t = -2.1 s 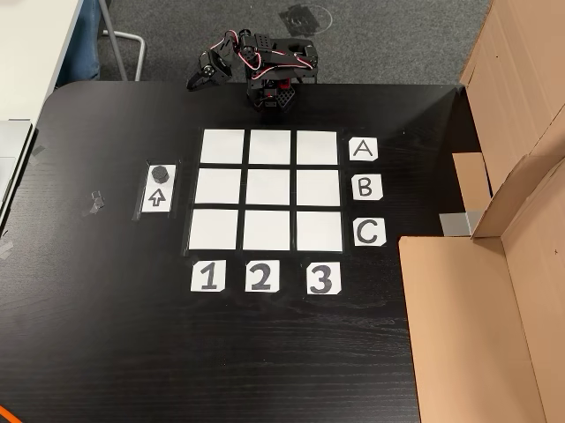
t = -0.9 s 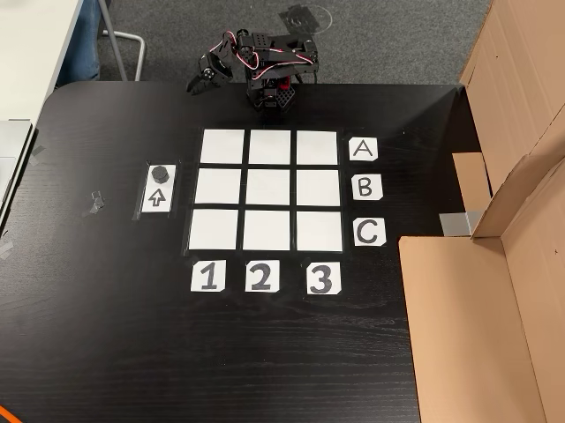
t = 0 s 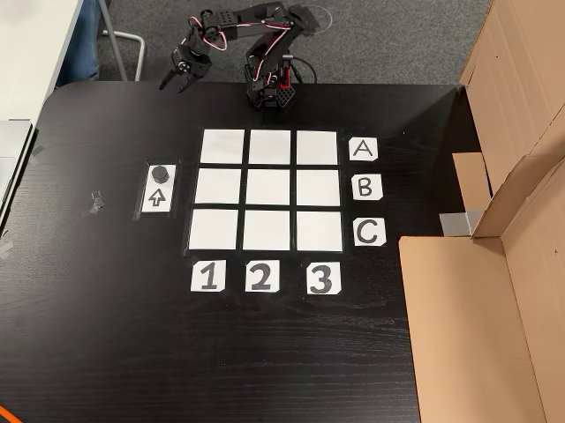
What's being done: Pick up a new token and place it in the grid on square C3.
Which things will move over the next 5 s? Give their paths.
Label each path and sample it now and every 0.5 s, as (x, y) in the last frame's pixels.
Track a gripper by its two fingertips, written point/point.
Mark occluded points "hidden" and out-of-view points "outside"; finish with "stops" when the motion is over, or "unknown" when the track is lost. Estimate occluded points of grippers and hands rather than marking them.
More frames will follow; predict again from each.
gripper: (178, 93)/(163, 90) (164, 96)/(139, 95) (150, 103)/(122, 104) (156, 121)/(126, 128) (161, 140)/(131, 152) (166, 153)/(137, 166) (170, 160)/(140, 175) (172, 166)/(143, 181) (173, 168)/(162, 174) (170, 168)/(159, 173) (168, 163)/(158, 168)

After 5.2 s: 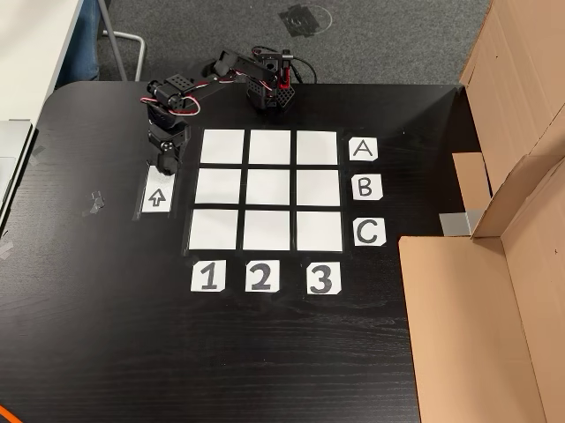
dark octagonal token: (169, 165) (206, 176) (254, 185) (285, 193) (301, 203) (309, 211) (313, 216) (315, 218) (316, 221) (317, 224) (318, 226)
gripper: (176, 165)/(166, 171) (212, 174)/(203, 182) (256, 182)/(251, 191) (287, 187)/(284, 196) (302, 199)/(301, 209) (309, 209)/(308, 218) (314, 214)/(314, 224) (315, 216)/(314, 225) (317, 216)/(317, 225) (317, 215)/(317, 233) (318, 209)/(317, 233)

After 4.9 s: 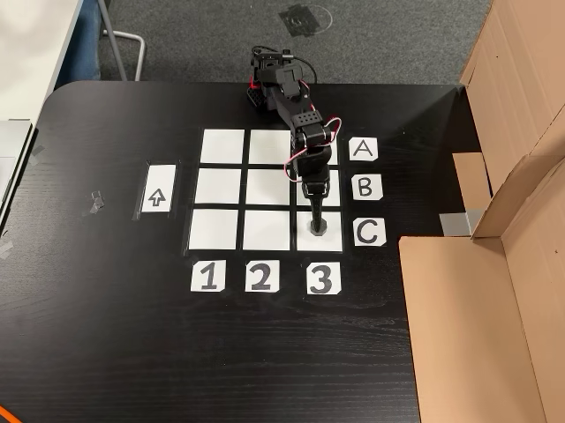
gripper: (319, 210)/(318, 234) (298, 193)/(292, 209) (233, 153)/(217, 149) (178, 93)/(156, 69) (162, 65)/(137, 38) (179, 71)/(170, 63) (198, 85)/(198, 85) (201, 98)/(201, 98) (201, 99)/(201, 99) (201, 97)/(201, 97) (188, 92)/(188, 92)

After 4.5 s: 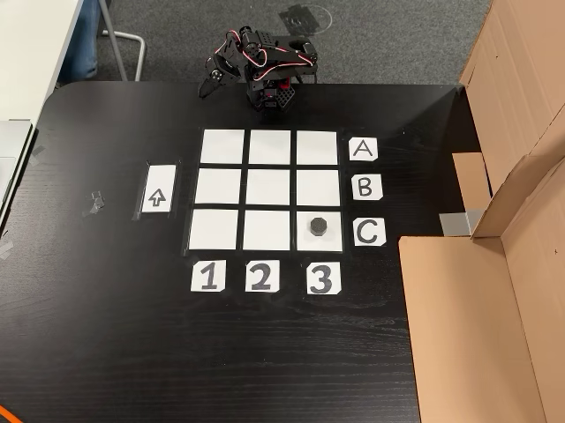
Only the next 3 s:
gripper: (201, 97)/(201, 97) (188, 92)/(188, 92) stops

